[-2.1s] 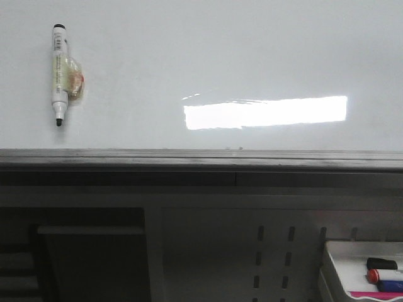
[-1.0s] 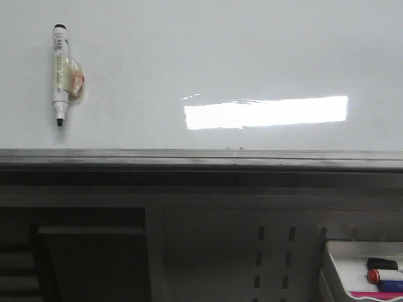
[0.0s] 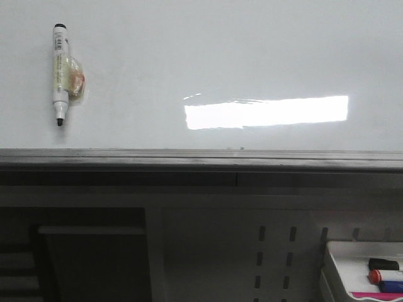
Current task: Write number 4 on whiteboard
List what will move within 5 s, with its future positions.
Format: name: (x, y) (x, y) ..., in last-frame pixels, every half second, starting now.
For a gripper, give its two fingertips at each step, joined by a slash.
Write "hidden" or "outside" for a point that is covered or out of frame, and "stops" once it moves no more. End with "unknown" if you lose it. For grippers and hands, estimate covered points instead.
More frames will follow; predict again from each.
white marker with taped red magnet: (62, 75) (62, 75) (62, 75) (62, 75) (62, 75) (63, 75) (75, 68) (106, 49) (183, 63) (185, 55) (188, 48)
robot's left gripper: outside outside outside outside (59, 97)/(89, 96) (49, 105)/(81, 100) (64, 111)/(79, 109) (94, 92)/(101, 95) (136, 104)/(137, 116) (147, 93)/(148, 107) (147, 95)/(148, 109)
robot's right gripper: outside outside outside outside outside outside outside outside outside (207, 19)/(245, 12) (214, 1)/outside

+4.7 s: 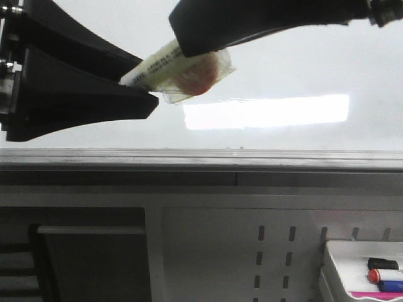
white marker with taped red magnet: (186, 50) (189, 47) (185, 1) (176, 31) (182, 49) (188, 67) (193, 85) (152, 57) (147, 56) (112, 57) (65, 67)
robot's left gripper: (147, 93)/(148, 107) (138, 69)/(144, 99) (5, 14)/(32, 42) outside/(9, 31) outside/(9, 31) outside/(9, 31) outside/(13, 37) (113, 86)/(132, 118) (137, 102)/(142, 110) (105, 93)/(112, 94) (52, 97)/(60, 95)
robot's right gripper: (208, 0)/outside outside outside outside (232, 7)/(241, 6) outside (203, 49)/(211, 47) (163, 11)/(173, 10) (157, 14)/(167, 12) outside outside

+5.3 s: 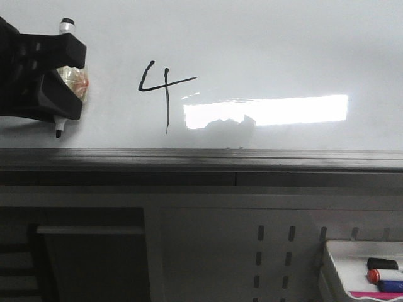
robot's left gripper: (71, 115)/(79, 113) (66, 115)/(92, 108) outside outside outside outside outside outside stops

